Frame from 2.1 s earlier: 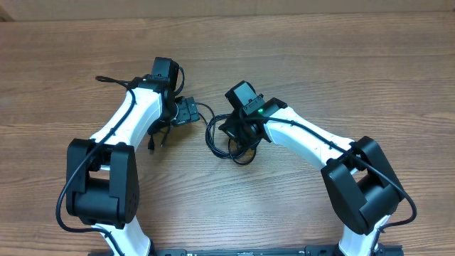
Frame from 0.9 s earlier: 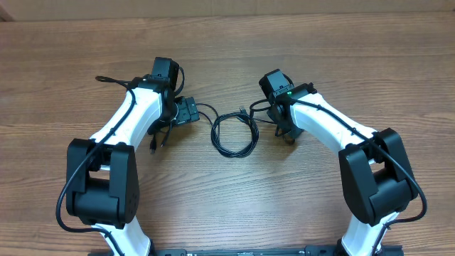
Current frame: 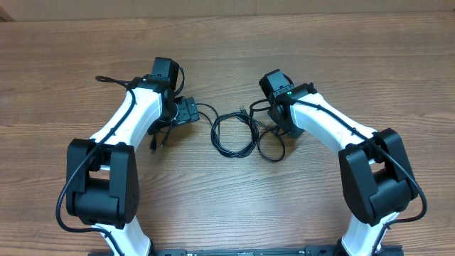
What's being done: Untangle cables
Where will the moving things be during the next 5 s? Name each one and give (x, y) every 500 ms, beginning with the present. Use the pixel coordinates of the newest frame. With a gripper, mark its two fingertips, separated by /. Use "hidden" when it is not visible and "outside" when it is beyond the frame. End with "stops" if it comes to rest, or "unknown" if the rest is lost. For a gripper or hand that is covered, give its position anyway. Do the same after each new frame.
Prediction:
tangled black cables: (232, 133) (232, 133) (232, 133) (232, 133) (232, 133) (232, 133) (232, 133) (232, 133) (233, 134) (232, 135) (225, 141)
robot's left gripper: (162, 128)/(192, 117) (162, 128)/(192, 117) (162, 128)/(192, 117) (162, 128)/(192, 117) (161, 127)/(192, 118) (171, 126)/(201, 116) (193, 122)/(220, 116) (199, 119)/(220, 114) (201, 118)/(223, 112) (210, 114)/(216, 112) (208, 122)/(208, 122)
robot's right gripper: (288, 121)/(292, 125) (284, 121)/(284, 121) (251, 117)/(251, 117) (220, 125)/(228, 124) (233, 127)/(244, 126) (242, 130)/(249, 130) (246, 133)/(255, 133) (251, 136)/(260, 136) (254, 137)/(258, 137) (253, 138)/(256, 138) (244, 144)/(246, 144)

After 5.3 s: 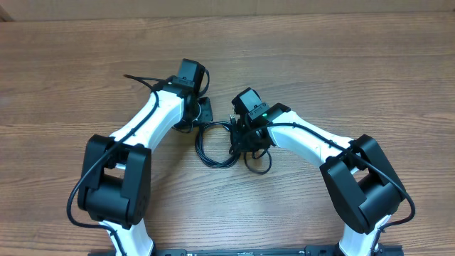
tangled black cables: (220, 144) (219, 145) (219, 145) (219, 146) (217, 147) (216, 147) stops
robot's left gripper: (200, 120)/(200, 120) (186, 128)/(198, 126) (188, 119)/(200, 116) (197, 124)/(198, 124) (199, 122)/(199, 122) (202, 131)/(202, 131) (200, 141)/(213, 140) (193, 127)/(208, 124) (191, 128)/(204, 124) (196, 131)/(196, 130) (205, 133)/(205, 133)
robot's right gripper: (237, 147)/(238, 147) (236, 148)/(237, 148) (235, 148)/(238, 148) (235, 148)/(238, 148) (235, 148)/(235, 148) (232, 142)/(232, 142) (233, 142)/(233, 142) (234, 143)/(234, 143) (234, 143)/(234, 143) (234, 143)/(234, 143) (229, 142)/(229, 142)

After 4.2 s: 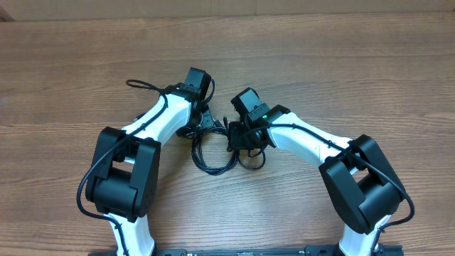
tangled black cables: (216, 148) (215, 150) (213, 151) (219, 153) (222, 153) (223, 151) (224, 148) (223, 147) (222, 148) (219, 156) (220, 165)
robot's left gripper: (196, 128)/(198, 128) (199, 127)/(199, 127) (207, 135)/(207, 135) (205, 140)/(206, 140) (211, 134)/(211, 134) (206, 127)/(206, 126) (215, 130)/(216, 130) (210, 135)/(211, 135) (221, 136)/(221, 136) (219, 144)/(219, 144) (217, 155)/(218, 155)
robot's right gripper: (234, 143)/(234, 143) (234, 143)/(234, 143) (226, 141)/(227, 141) (232, 151)/(245, 153) (233, 157)/(244, 159) (240, 166)/(249, 172) (243, 166)/(243, 166) (239, 156)/(239, 156) (231, 156)/(231, 156) (228, 151)/(228, 151) (235, 131)/(235, 131)

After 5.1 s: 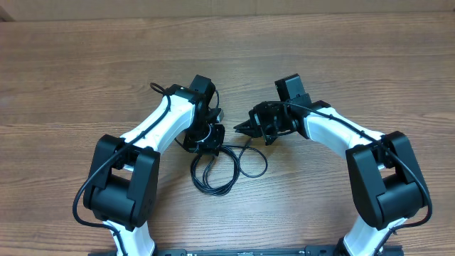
tangled black cables: (220, 166) (220, 166) (220, 166) (228, 148) (231, 141) (232, 140) (230, 139) (224, 139) (228, 143) stops
robot's left gripper: (217, 154)/(217, 154) (194, 152)/(208, 151) (184, 167)/(197, 165) (202, 151)/(203, 151) (201, 142)/(207, 141) (198, 150)/(208, 146) (204, 148)/(204, 148) (198, 145)/(198, 145) (205, 146)/(205, 146) (206, 146)/(206, 146) (200, 150)/(200, 150)
robot's right gripper: (236, 130)/(236, 130) (242, 144)/(242, 144) (247, 150)/(247, 150) (248, 151)/(248, 151) (236, 133)/(244, 134) (231, 127)/(238, 128) (221, 131)/(229, 131) (211, 136)/(221, 136) (210, 137)/(216, 137) (212, 140)/(215, 140) (224, 142)/(224, 142)

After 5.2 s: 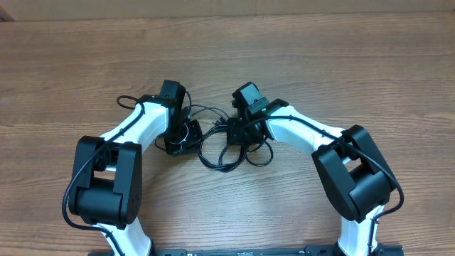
tangled black cables: (226, 143) (235, 144) (233, 144) (234, 148) (234, 149) (235, 149) (236, 147) (237, 144) (235, 144) (235, 143) (232, 140)
robot's left gripper: (198, 150)/(198, 150) (211, 139)/(211, 139) (209, 130)/(209, 130) (193, 153)/(208, 142) (205, 155)/(218, 147) (205, 155)/(215, 149) (212, 150)/(214, 148) (213, 145)/(215, 144) (215, 144)/(215, 144) (217, 144)/(217, 144) (206, 135)/(206, 135)
robot's right gripper: (231, 140)/(231, 140) (227, 144)/(227, 144) (224, 147)/(224, 147) (221, 151)/(221, 151) (223, 151)/(223, 151) (226, 149)/(227, 149) (233, 152)/(235, 153) (248, 161)/(258, 166) (246, 162)/(254, 168) (250, 167)/(253, 170) (262, 169)/(262, 169)

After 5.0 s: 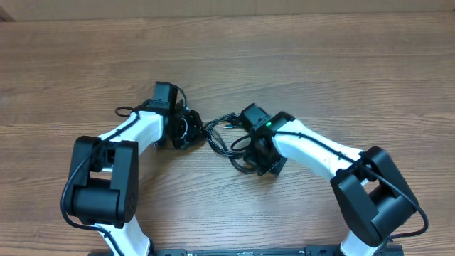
tangled black cables: (232, 140) (245, 138) (249, 132) (248, 131) (250, 131) (252, 132) (254, 134) (256, 135) (259, 135) (269, 138) (275, 140)
robot's left gripper: (206, 135)/(206, 135) (198, 134)/(198, 134) (184, 137)/(186, 135) (194, 142)/(203, 137) (224, 146)/(233, 141) (225, 141)/(231, 137) (229, 139)/(229, 138) (228, 139)/(228, 139) (219, 136)/(219, 136) (195, 130)/(195, 130) (179, 137)/(180, 137)
robot's right gripper: (262, 169)/(262, 169) (295, 155)/(301, 158) (296, 150)/(301, 152) (284, 149)/(289, 152) (278, 152)/(283, 154) (278, 152)/(282, 154) (275, 153)/(287, 159) (300, 167)/(320, 173) (322, 160)/(343, 167) (346, 156)/(366, 167) (322, 144)/(342, 154)

